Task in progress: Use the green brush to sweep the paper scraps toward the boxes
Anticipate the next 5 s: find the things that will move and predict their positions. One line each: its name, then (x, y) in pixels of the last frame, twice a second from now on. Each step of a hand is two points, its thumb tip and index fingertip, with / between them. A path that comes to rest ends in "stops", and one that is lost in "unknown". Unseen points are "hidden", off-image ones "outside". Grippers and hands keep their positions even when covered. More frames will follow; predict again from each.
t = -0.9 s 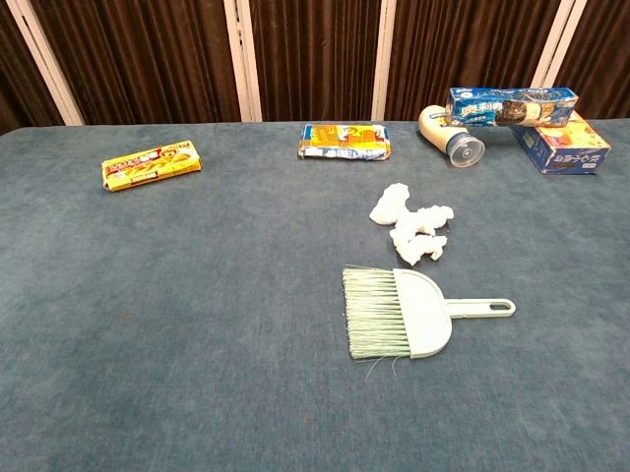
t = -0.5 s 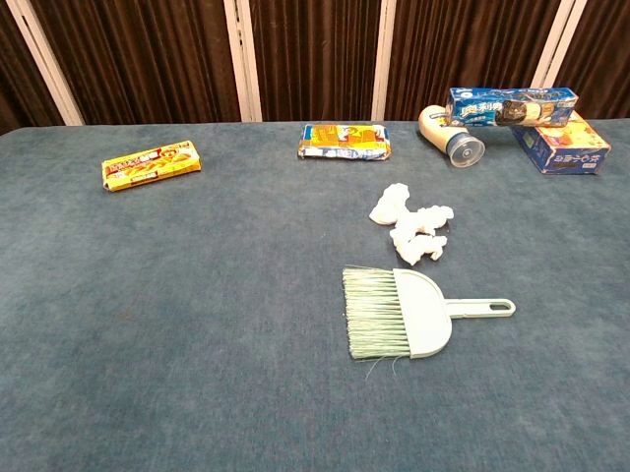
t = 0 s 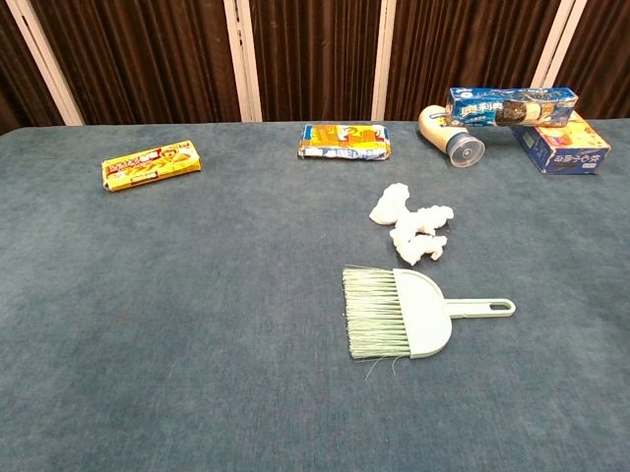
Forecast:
green hand brush: (409, 313) (409, 313) (409, 313) (409, 313) (409, 313) (409, 313) (405, 274) (397, 237) (409, 225) (504, 185) (520, 139)
long white paper scrap: (390, 204) (390, 204) (390, 204) (390, 204) (390, 204) (390, 204) (390, 204) hidden (392, 202) (430, 189) (443, 187)
small white paper scrap: (409, 223) (409, 223) (409, 223) (409, 223) (409, 223) (409, 223) hidden hidden hidden (448, 213) (438, 214)
crumpled white paper scrap: (434, 217) (434, 217) (434, 217) (434, 217) (434, 217) (434, 217) (434, 217) (434, 217) hidden (477, 207) (469, 223)
white and black robot hand: outside (511, 297)/(486, 258) (490, 312)/(474, 280) (483, 320)/(471, 292) (481, 322)/(471, 297) (479, 321)/(470, 300) (479, 271)/(469, 252) (471, 226)/(461, 208) (474, 211)/(466, 197) (570, 158)/(560, 142) (594, 108)/(584, 92)

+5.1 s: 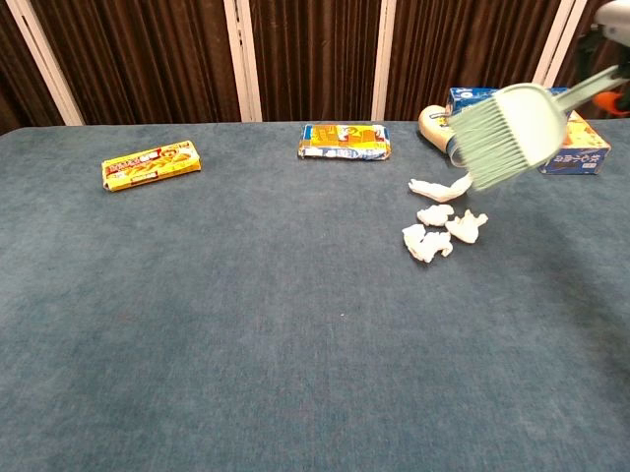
green hand brush: (519, 130) (446, 190) (472, 209) (564, 134) (495, 151) (463, 186) (516, 168) (575, 139) (524, 185) (419, 294) (415, 310)
long white paper scrap: (444, 188) hidden (444, 188) (444, 188) (444, 188) hidden (455, 177) (473, 162) (461, 174) stops
small white paper scrap: (435, 214) hidden hidden (445, 215) (445, 215) hidden hidden (482, 198) hidden (482, 198) (482, 198)
crumpled white paper scrap: (467, 227) (466, 228) hidden (498, 187) (498, 188) (498, 189) hidden (507, 184) hidden (505, 184) (505, 184)
twisted white paper scrap: (427, 243) (427, 243) hidden (482, 205) (482, 205) (482, 205) hidden (466, 180) (454, 198) stops
white and black robot hand: (595, 98)/(584, 83) (515, 156)/(501, 141) (539, 183)/(526, 167) (619, 109)/(617, 93) (563, 121)/(553, 106) (523, 152)/(510, 139) (573, 141)/(565, 126) (627, 112)/(625, 95) (610, 162)/(597, 142) (495, 266)/(482, 247) (546, 268)/(544, 239)

